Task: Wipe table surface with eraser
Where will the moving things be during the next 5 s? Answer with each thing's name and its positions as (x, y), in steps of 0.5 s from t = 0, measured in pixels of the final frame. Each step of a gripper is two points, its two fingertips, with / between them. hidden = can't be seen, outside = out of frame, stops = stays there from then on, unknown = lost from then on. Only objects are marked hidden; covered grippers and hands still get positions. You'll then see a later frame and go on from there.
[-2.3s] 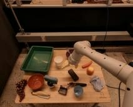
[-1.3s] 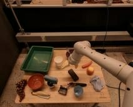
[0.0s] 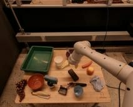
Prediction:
black rectangular eraser: (73, 75) (73, 75) (73, 75) (73, 75) (73, 75) (73, 75) (73, 74) (75, 72) (76, 71) (75, 70) (72, 69)
robot's right gripper: (74, 68)/(62, 69) (74, 67)/(62, 71) (77, 67)/(65, 75) (78, 70)/(67, 76) (79, 71)/(68, 76) (75, 72)/(70, 75) (73, 74)/(72, 74) (73, 71)/(73, 71) (76, 71)/(75, 71) (74, 69)/(74, 69) (71, 68)/(71, 68)

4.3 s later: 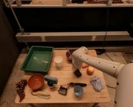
black rectangular eraser: (76, 71) (73, 70) (71, 70) (69, 72) (72, 72) (76, 72) (76, 71) (72, 70) (68, 71) (72, 73) (75, 74)
robot's right gripper: (75, 70)/(74, 71) (73, 68)/(73, 68) (69, 69)/(68, 69) (67, 72)/(66, 72) (70, 74)/(69, 74) (74, 73)/(73, 73) (76, 70)/(75, 70) (70, 68)/(69, 68) (66, 71)/(66, 71) (68, 73)/(68, 73) (73, 74)/(72, 74)

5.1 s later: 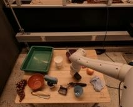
black rectangular eraser: (76, 74) (76, 71) (75, 69) (70, 69) (68, 74) (73, 76) (73, 73) (71, 70) (69, 68) (67, 75) (73, 78)
small dark square holder: (63, 91) (63, 91) (63, 91) (63, 91) (63, 91) (63, 91) (63, 91) (63, 91) (63, 91) (63, 91) (65, 94)
robot's right gripper: (74, 74)/(73, 74) (76, 71)/(75, 71) (74, 68)/(73, 69) (68, 68)/(67, 69) (66, 73)/(66, 74) (71, 75)/(70, 76) (76, 73)/(75, 73) (74, 68)/(73, 68) (67, 67)/(67, 68) (65, 74)/(65, 74) (71, 79)/(70, 79)

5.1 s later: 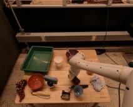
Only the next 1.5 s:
black rectangular eraser: (74, 78) (75, 71) (70, 68) (67, 71)
robot's right gripper: (73, 77)/(72, 78) (74, 71)/(74, 71) (69, 67)/(68, 68) (64, 70)/(64, 70)

